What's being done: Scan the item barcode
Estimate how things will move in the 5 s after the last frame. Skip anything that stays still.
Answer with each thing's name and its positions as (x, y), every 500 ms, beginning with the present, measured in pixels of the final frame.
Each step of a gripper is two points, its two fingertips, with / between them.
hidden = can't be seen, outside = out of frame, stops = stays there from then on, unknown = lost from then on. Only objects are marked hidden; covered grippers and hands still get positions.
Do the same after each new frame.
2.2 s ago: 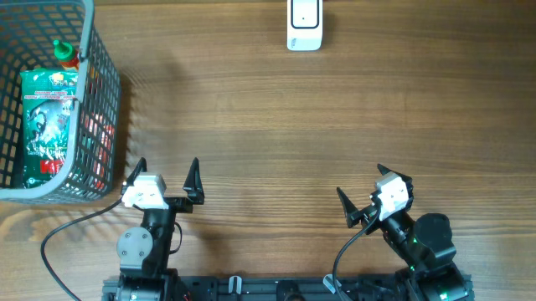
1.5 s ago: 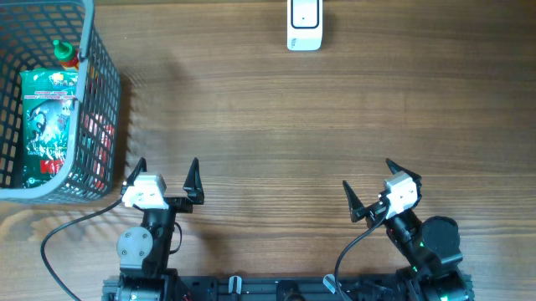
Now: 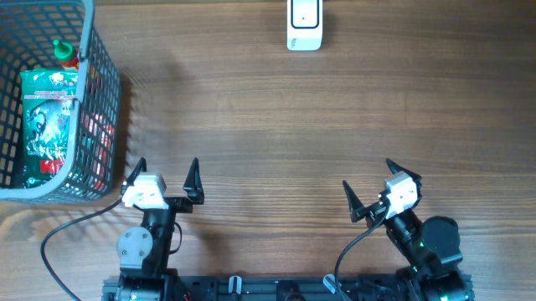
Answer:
robot's left gripper: (147, 159)/(191, 160) (147, 159)/(191, 160) (147, 159)/(191, 160) (154, 152)/(200, 160) (136, 86)/(189, 91) (106, 58)/(152, 39) outside outside/(14, 92) (22, 128)/(65, 112) (18, 115)/(64, 111) (52, 136)/(85, 133)

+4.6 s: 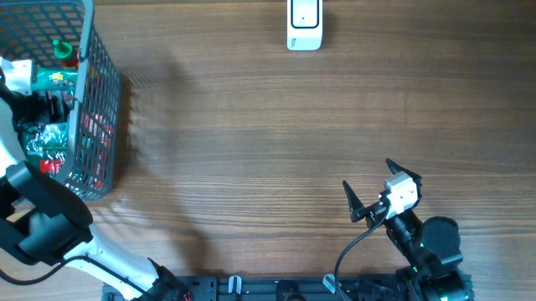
green 3M glove package: (49, 128) (49, 124) (28, 117) (18, 77) (93, 53) (181, 85) (197, 114) (214, 143) (206, 151) (195, 153) (195, 153)
robot's left gripper: (22, 117)/(67, 113) (60, 134)/(75, 133) (29, 102)/(33, 102) outside outside (181, 89)/(181, 89) (195, 121)/(195, 121) (214, 128)/(218, 128) (190, 143)/(225, 143) (181, 130)/(223, 126) (148, 123)/(199, 113)

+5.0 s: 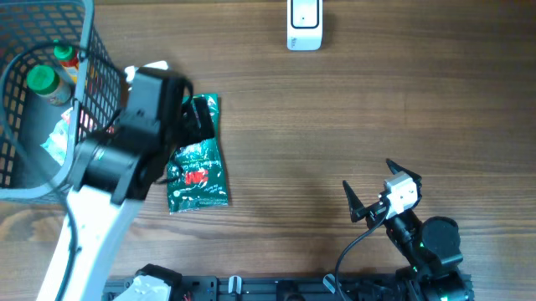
light teal packet: (64, 142) (64, 142) (64, 142) (64, 142) (64, 142) (63, 143) (62, 145) (45, 152) (40, 160) (44, 163) (44, 163)
robot's left gripper: (148, 123)/(199, 113) (118, 85)/(174, 70) outside/(30, 37) outside/(7, 93) (34, 175)/(64, 144) (49, 172)/(79, 144) (64, 160)/(71, 153) (17, 144)/(26, 133) outside (0, 71)/(40, 31) outside/(22, 131)

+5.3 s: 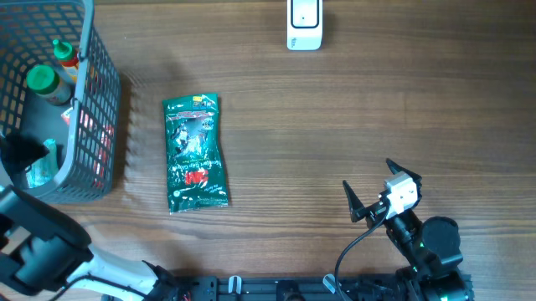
light teal packet: (44, 163) (44, 163) (47, 161) (16, 118) (97, 55) (226, 68) (244, 132) (240, 157) stops
robot's left gripper: outside/(40, 157) (29, 173)/(68, 156) (59, 163)/(65, 160) (16, 121)/(23, 117) (74, 2)/(81, 3) (249, 85)/(251, 85) (242, 141)/(247, 140) (232, 106)/(269, 93) (83, 7)/outside outside/(21, 52) (63, 132)/(95, 109)

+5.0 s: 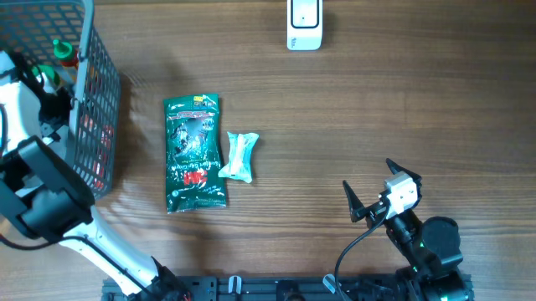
small pink patterned pack: (79, 120) (78, 120) (64, 122) (16, 35) (259, 55) (296, 119) (262, 106) (237, 110) stops
robot's left gripper: (64, 131)/(96, 109) (78, 127)/(93, 117) (60, 123)/(70, 117) (11, 35)/(19, 26) (252, 63)/(263, 61) (291, 117)/(301, 116) (246, 101)/(256, 99) (221, 115)/(255, 106) (117, 17)/outside outside/(24, 46) (65, 170)/(97, 145)

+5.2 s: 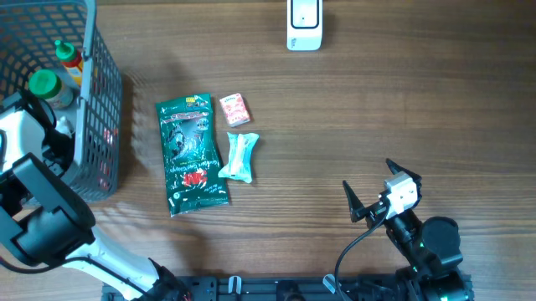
red stick sachet: (106, 159) (96, 160) (86, 161) (76, 162) (76, 162) (71, 164) (31, 146) (58, 71) (131, 51) (196, 87) (262, 123)
robot's left gripper: (78, 178)/(112, 157) (81, 171)/(100, 162) (54, 196)/(79, 162) (45, 175)/(66, 140) (66, 182)/(90, 157) (71, 185)/(83, 174) (56, 164)/(56, 164) (4, 49)/(4, 49) (240, 44)/(240, 44) (305, 115)/(305, 115) (276, 141)/(276, 141)

